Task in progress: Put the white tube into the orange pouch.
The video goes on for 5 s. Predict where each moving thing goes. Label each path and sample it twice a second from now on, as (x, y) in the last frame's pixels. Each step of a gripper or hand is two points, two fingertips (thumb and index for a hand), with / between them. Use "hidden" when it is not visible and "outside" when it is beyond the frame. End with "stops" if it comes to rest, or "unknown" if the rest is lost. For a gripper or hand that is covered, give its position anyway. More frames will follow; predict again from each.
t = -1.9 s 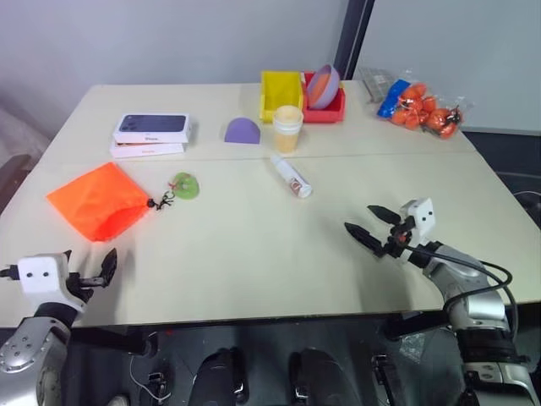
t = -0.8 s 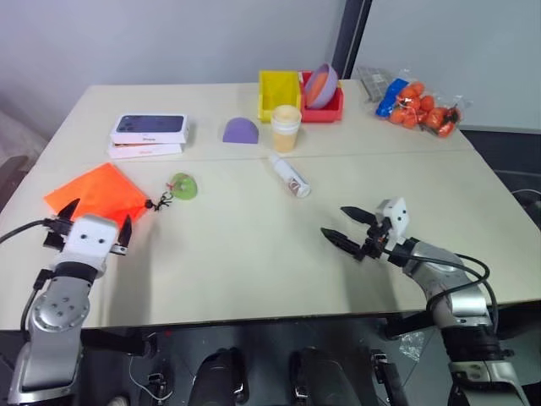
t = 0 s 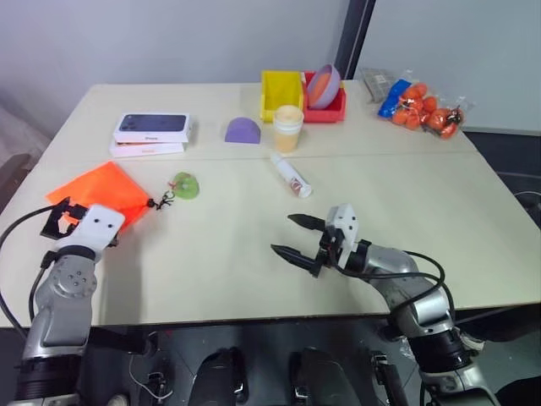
white tube: (291, 176) (291, 176) (291, 176) (291, 176) (291, 176) (292, 175) (294, 177) (257, 230) (226, 231) (197, 227) (186, 230)
orange drawstring pouch: (101, 201) (101, 199) (130, 207) (151, 214) (150, 215) (150, 215) (153, 214) (154, 217) (156, 216) (169, 225) (172, 231)
green pull ring: (185, 186) (185, 186) (186, 187) (187, 187) (187, 187) (187, 187) (187, 187) (187, 187) (187, 187) (185, 194) (194, 200)
left gripper: (70, 197)/(117, 227) (95, 222)/(104, 227) (141, 221)/(148, 226) (177, 222)/(182, 225) (173, 224)/(178, 226) (178, 222)/(183, 223) (184, 218)/(189, 220) (187, 215)/(192, 217) (186, 216)/(191, 217) (205, 233)/(209, 234) (207, 258)/(211, 260)
right gripper: (270, 245)/(287, 216) (269, 244)/(286, 216) (285, 218)/(307, 198) (295, 195)/(320, 181) (290, 188)/(310, 179) (292, 186)/(307, 180) (295, 189)/(309, 183) (272, 245)/(284, 230) (241, 245)/(255, 229) (211, 242)/(226, 226) (199, 239)/(204, 212)

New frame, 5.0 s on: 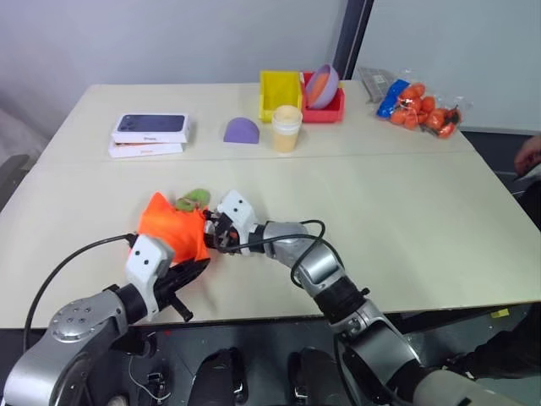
white tube: (186, 230) (188, 241) (183, 244) (179, 246) (179, 247) (182, 247) stops
orange drawstring pouch: (172, 231) (167, 239) (165, 242) (163, 244) (163, 245) (165, 244) (168, 244) stops
green pull ring: (194, 200) (194, 204) (194, 205) (194, 206) (196, 207) (203, 207) (209, 206) (207, 206) (212, 203) (227, 201) (278, 218)
left gripper: (207, 258)/(211, 260) (194, 273)/(198, 276) (180, 265)/(188, 270) (166, 258)/(179, 264) (175, 244)/(189, 251) (215, 229)/(225, 233) (256, 213)/(260, 216) (270, 207)/(277, 210) (210, 190)/(228, 192) (232, 200)/(236, 203) (286, 218)/(291, 222)
right gripper: (199, 239)/(204, 212) (224, 254)/(240, 223) (217, 234)/(233, 207) (211, 214)/(225, 192) (221, 206)/(235, 186) (242, 209)/(261, 191) (263, 212)/(287, 195) (286, 203)/(312, 191) (286, 208)/(313, 195) (288, 206)/(316, 194) (309, 195)/(339, 185)
human hand: (527, 167)/(518, 174) (538, 184)/(533, 188) (533, 177)/(526, 182) (528, 171)/(519, 177) (529, 171)/(521, 176) (534, 175)/(528, 179) (539, 179)/(535, 182) (536, 177)/(530, 182) (539, 180)/(534, 185) (539, 180)/(534, 185) (534, 177)/(528, 182)

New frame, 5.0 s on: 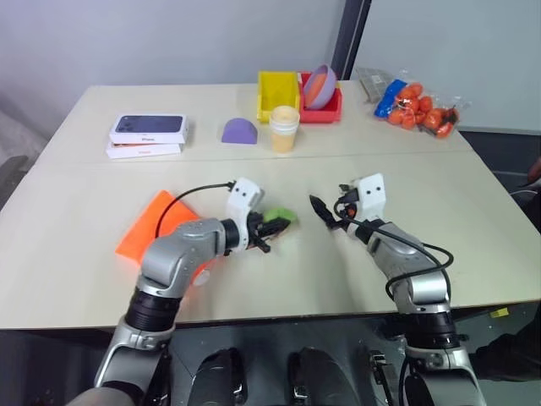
white tube: (185, 248) (185, 248) (185, 248) (186, 247) (193, 244) (199, 240) (201, 239) (198, 241) (197, 241) (192, 240) (187, 242)
green pull ring: (278, 218) (252, 217) (251, 218) (253, 216) (266, 200) (280, 184) (284, 178) (283, 178) (283, 174) (291, 155) (286, 158)
left gripper: (286, 218)/(291, 222) (200, 195)/(212, 201) (188, 206)/(199, 213) (182, 213)/(195, 223) (207, 206)/(223, 224) (231, 198)/(251, 226) (235, 202)/(253, 228) (228, 220)/(235, 230) (228, 224)/(233, 230) (224, 231)/(229, 236) (214, 238)/(219, 242)
right gripper: (309, 195)/(339, 185) (298, 214)/(323, 199) (271, 218)/(288, 206) (260, 216)/(266, 211) (273, 199)/(279, 195) (287, 183)/(292, 180) (291, 176)/(297, 174) (290, 177)/(296, 174) (291, 173)/(296, 171) (299, 154)/(304, 152) (294, 157)/(299, 155)
human hand: (534, 177)/(528, 182) (537, 180)/(532, 185) (535, 178)/(529, 183) (535, 178)/(529, 184) (533, 178)/(526, 184) (531, 178)/(523, 184) (530, 178)/(523, 184) (529, 177)/(520, 184) stops

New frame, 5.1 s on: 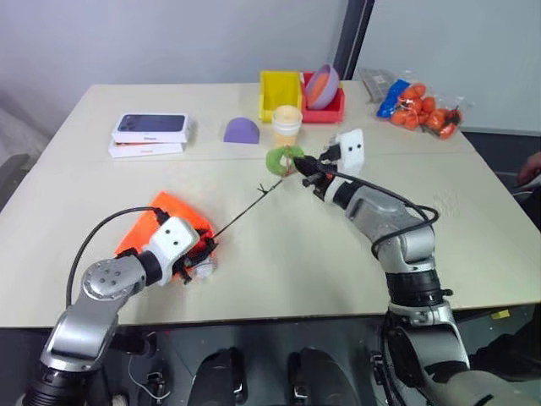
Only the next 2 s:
white tube: (186, 242) (188, 239) (188, 239) (178, 230) (178, 223)
green pull ring: (285, 160) (273, 203) stops
left gripper: (212, 239)/(217, 244) (144, 181)/(172, 186) (128, 207)/(158, 213) stops
right gripper: (292, 159)/(298, 156) (284, 215)/(297, 205) (221, 256)/(224, 253) (200, 255)/(202, 250) (235, 238)/(238, 234)
human hand: (527, 176)/(518, 184) (525, 175)/(516, 183) (526, 177)/(517, 184) (533, 185)/(524, 191) outside

